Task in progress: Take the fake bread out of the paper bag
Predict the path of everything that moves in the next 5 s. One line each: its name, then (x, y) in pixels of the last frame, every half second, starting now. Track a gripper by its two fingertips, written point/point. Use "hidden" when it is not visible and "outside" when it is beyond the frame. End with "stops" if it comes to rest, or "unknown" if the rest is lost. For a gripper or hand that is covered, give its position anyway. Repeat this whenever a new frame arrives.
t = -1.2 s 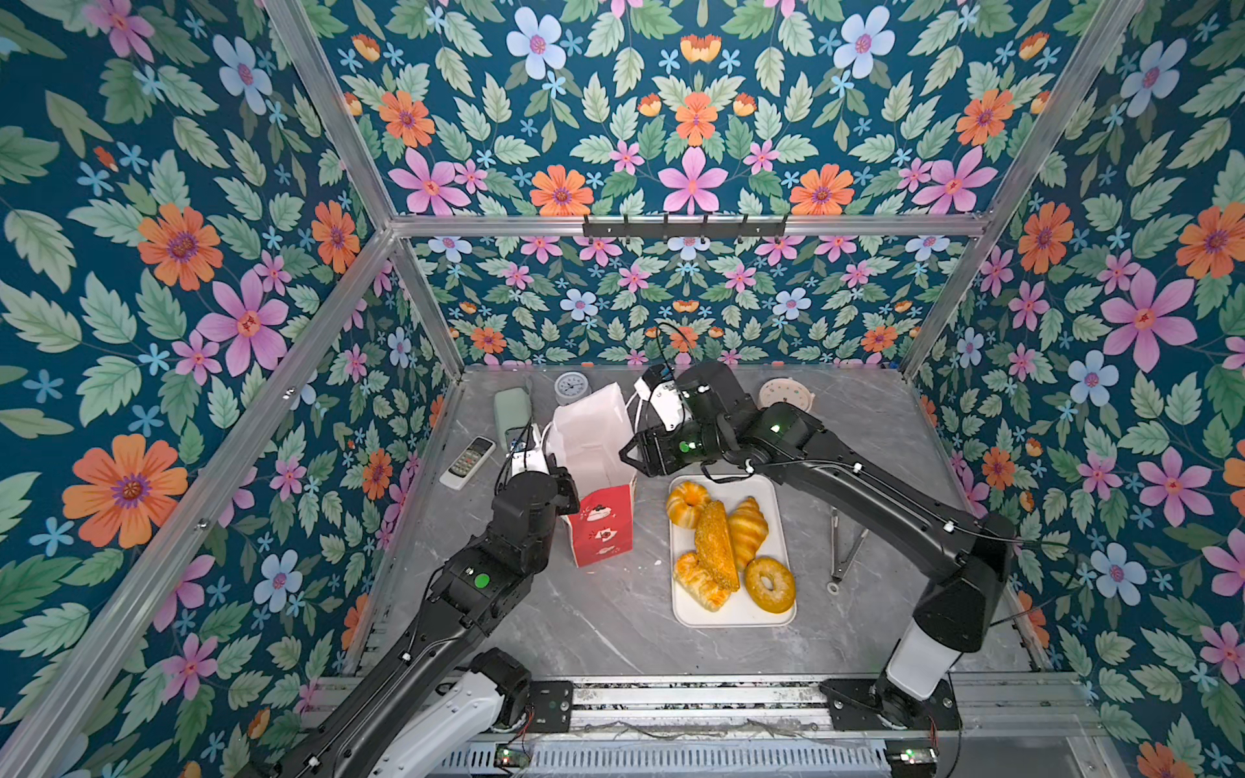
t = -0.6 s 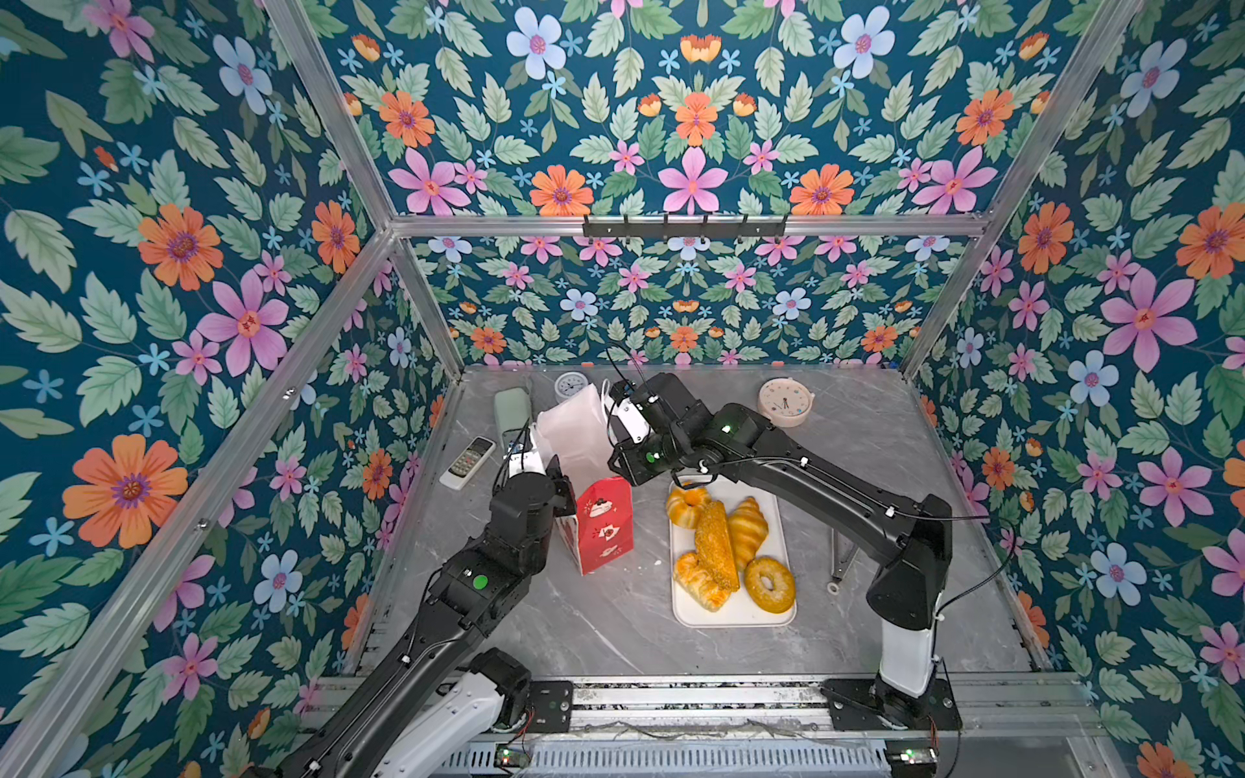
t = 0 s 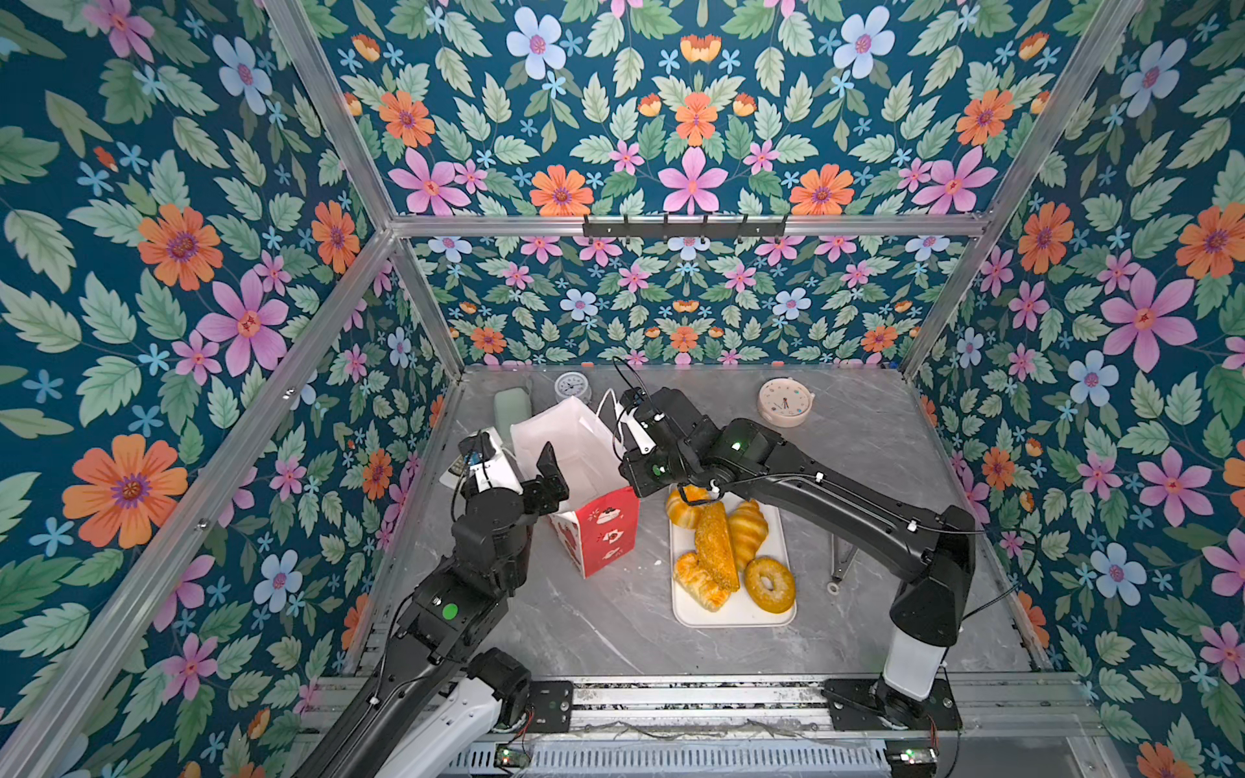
red and white paper bag: (578, 484) (576, 482) (576, 482) (576, 482) (576, 482) (580, 479) (585, 473) (583, 467) (587, 459) stops
robot's left gripper: (502, 456)/(551, 443) (437, 474)/(494, 453) (427, 511)/(491, 491) (481, 507)/(539, 494) (492, 515)/(546, 500) (496, 513)/(550, 502) (500, 503)/(553, 495) (486, 495)/(538, 486) (486, 480)/(535, 472) stops
robot's right gripper: (623, 467)/(636, 462) (622, 450)/(642, 440) (739, 470)/(761, 459) (840, 504)/(867, 502) (828, 508)/(855, 507) (826, 506)/(852, 506) (823, 509)/(848, 509) (824, 506)/(849, 506) (828, 501)/(853, 502) (854, 490)/(879, 495) (850, 476)/(871, 479)

